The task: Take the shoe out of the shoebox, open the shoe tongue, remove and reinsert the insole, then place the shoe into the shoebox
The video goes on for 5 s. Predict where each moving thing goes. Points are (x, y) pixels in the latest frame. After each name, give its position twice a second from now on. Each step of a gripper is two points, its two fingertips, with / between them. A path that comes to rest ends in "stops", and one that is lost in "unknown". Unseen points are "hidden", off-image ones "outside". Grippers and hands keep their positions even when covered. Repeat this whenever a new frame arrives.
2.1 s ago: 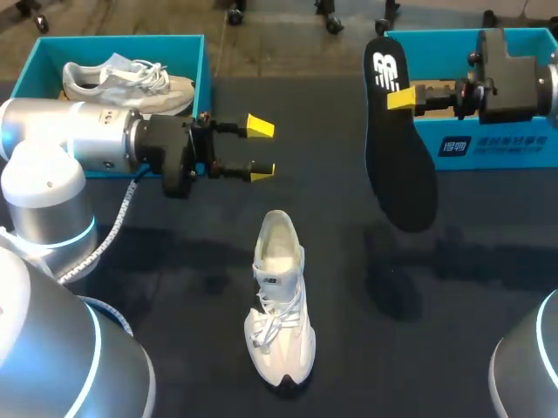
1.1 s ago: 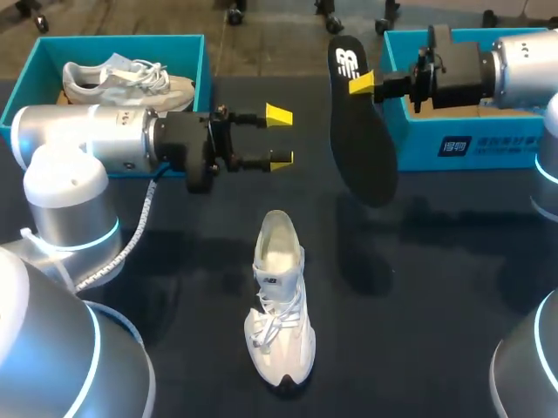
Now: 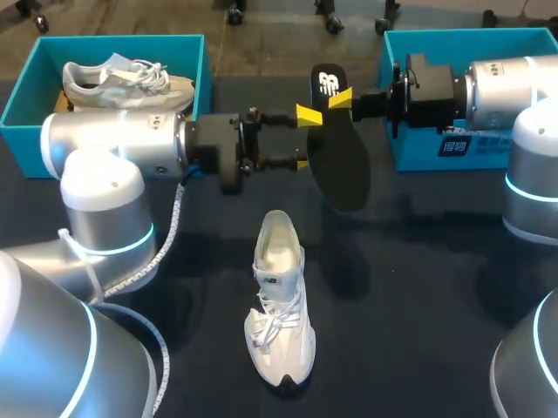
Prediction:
black and blue insole: (338, 141) (340, 140) (340, 137) (341, 134) (334, 135) (313, 132) (296, 120) (294, 105) (289, 99) (281, 103) (271, 122)
robot's left gripper: (323, 121)/(320, 154) (330, 125)/(328, 145) (334, 131)/(333, 140) (337, 136)/(336, 138) (332, 131)/(332, 133) (300, 125)/(300, 128) (295, 114)/(294, 118) (289, 100)/(289, 104) (286, 102)/(286, 104) (280, 93)/(279, 94) (267, 108)/(266, 107)
robot's right gripper: (329, 105)/(329, 106) (330, 105)/(330, 106) (330, 105)/(330, 106) (330, 105)/(330, 106) (332, 95)/(333, 108) (356, 84)/(360, 123) (362, 85)/(365, 124) stops

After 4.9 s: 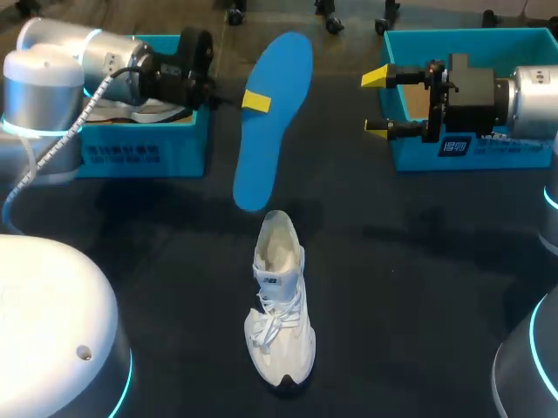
black and blue insole: (272, 119) (269, 133) (280, 140) (291, 147) (296, 150) stops
robot's left gripper: (269, 106)/(268, 106) (268, 113)/(267, 111) (274, 124)/(273, 121) (287, 126)/(287, 123) (292, 126)/(292, 123) stops
robot's right gripper: (362, 85)/(365, 124) (362, 85)/(365, 124) (362, 85)/(365, 124) (355, 81)/(368, 117) (330, 48)/(362, 84) (297, 34)/(347, 62) (280, 39)/(338, 52) (266, 42)/(326, 52) (298, 48)/(350, 71) (320, 54)/(359, 88) (333, 63)/(356, 103)

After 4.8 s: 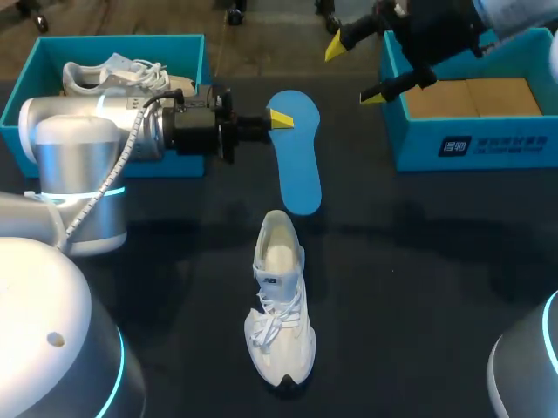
black and blue insole: (296, 151) (296, 152) (292, 135) (283, 107) (277, 84) (277, 80) (276, 87) (278, 98) (283, 100) (288, 98) (292, 97)
robot's left gripper: (292, 126)/(292, 123) (292, 125)/(292, 123) (288, 114)/(288, 113) (279, 96)/(279, 96) (275, 88)/(275, 89) (274, 88)/(274, 91) (273, 92)/(273, 95) (277, 99)/(277, 103) (280, 97)/(280, 99) (285, 101)/(285, 103) (290, 96)/(290, 99)
robot's right gripper: (328, 60)/(358, 98) (339, 70)/(354, 111) (342, 76)/(348, 119) (346, 77)/(350, 120) (349, 78)/(351, 122) (350, 78)/(352, 122) (350, 78)/(352, 122) (349, 78)/(352, 122) (349, 78)/(352, 122) (329, 82)/(337, 122) (309, 98)/(316, 125)

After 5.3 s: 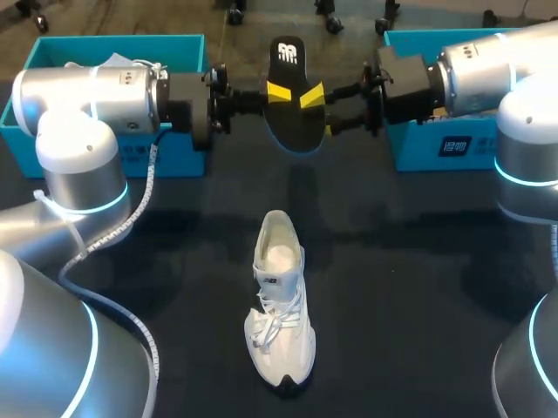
black and blue insole: (293, 98) (291, 99) (292, 101) (293, 101) (295, 102) (302, 105) (309, 108) (317, 111) (321, 123) (320, 125) (317, 139)
robot's left gripper: (290, 98)/(290, 100) (288, 99)/(288, 101) (289, 100)/(289, 102) (289, 100)/(289, 102) (289, 99)/(289, 105) (283, 81)/(272, 121) (277, 74)/(261, 121) (256, 79)/(230, 128) (237, 80)/(210, 128) (238, 112)/(211, 154) (242, 144)/(219, 185)
robot's right gripper: (300, 106)/(305, 124) (294, 109)/(298, 123) (292, 112)/(295, 122) (293, 113)/(295, 121) (295, 115)/(295, 117) (308, 119)/(308, 121) (311, 120)/(311, 121) (320, 125)/(320, 127) (321, 143)/(321, 144) (321, 145)/(322, 146) (318, 165)/(319, 166)

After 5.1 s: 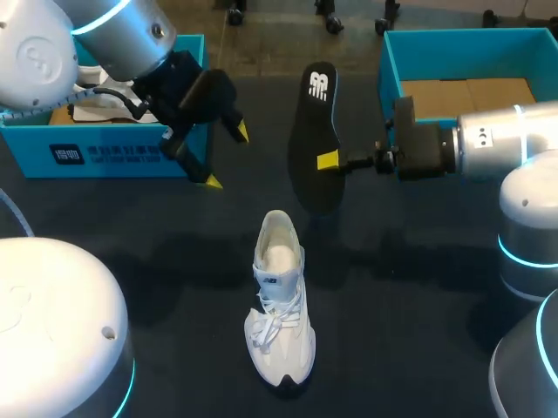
black and blue insole: (316, 142) (315, 149) (310, 157) (301, 164) (292, 169) (286, 172) (282, 172) (280, 173) stops
robot's left gripper: (241, 144)/(219, 185) (232, 174)/(214, 215) (228, 191)/(211, 231) (232, 212)/(218, 251) (234, 218)/(220, 256) (239, 231)/(232, 268) (241, 231)/(233, 268) (243, 235)/(237, 272) stops
robot's right gripper: (318, 165)/(319, 166) (316, 176)/(316, 176) (310, 186)/(310, 186) (300, 197)/(300, 197) (293, 198)/(294, 198) (286, 202)/(286, 202) (283, 204)/(284, 203) (280, 204)/(280, 204) (276, 204)/(276, 204) (279, 204)/(279, 203) (279, 209)/(279, 208)

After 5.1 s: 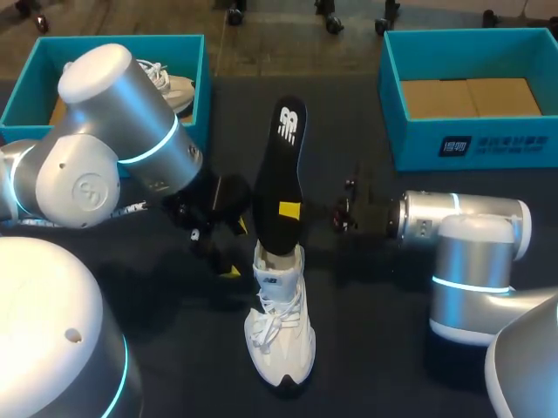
black and blue insole: (280, 178) (280, 188) (280, 198) (279, 206) (278, 210) (276, 214) (274, 213) (273, 210) (275, 209) stops
robot's right gripper: (280, 209)/(280, 209) (280, 219)/(280, 218) (278, 231)/(279, 231) (278, 246)/(278, 246) (275, 255)/(275, 254) (275, 252)/(275, 252) (273, 251)/(274, 249) (273, 248)/(273, 245) (271, 241)/(272, 237) (271, 225)/(271, 222) (272, 226)/(272, 226)

